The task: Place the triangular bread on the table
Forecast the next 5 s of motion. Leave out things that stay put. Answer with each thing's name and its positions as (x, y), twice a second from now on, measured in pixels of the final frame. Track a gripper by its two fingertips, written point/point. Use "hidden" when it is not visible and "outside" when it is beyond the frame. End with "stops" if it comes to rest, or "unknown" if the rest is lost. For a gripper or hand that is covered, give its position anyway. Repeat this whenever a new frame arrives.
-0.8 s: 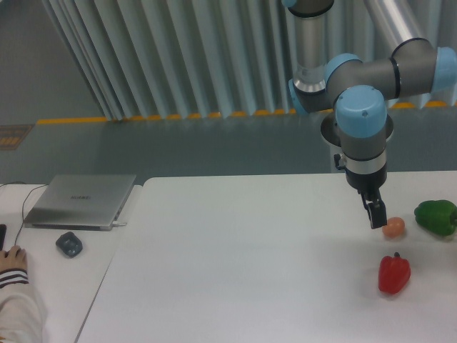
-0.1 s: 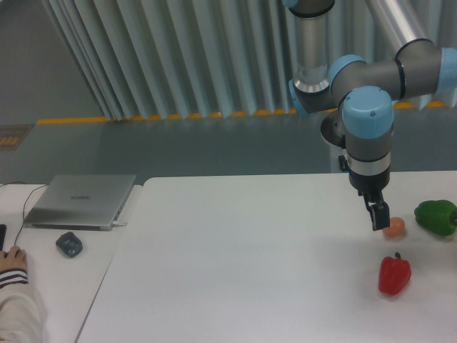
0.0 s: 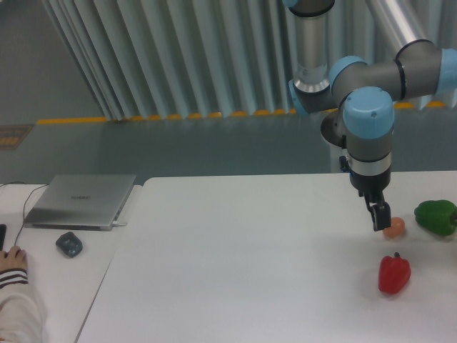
gripper: (377, 227)/(363, 196) (388, 237)/(370, 209) (447, 232)/(418, 207) outside outside outside outside outside outside outside outside

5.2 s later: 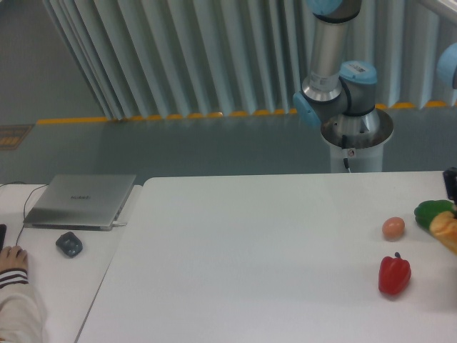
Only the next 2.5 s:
triangular bread: (452, 233) (381, 233) (345, 230) (322, 246) (308, 246) (308, 246)
gripper: outside/(455, 219) (390, 226)/(385, 221) (356, 224)/(352, 218) (357, 238)/(334, 209) (361, 245)/(336, 218) (394, 257)/(367, 232)

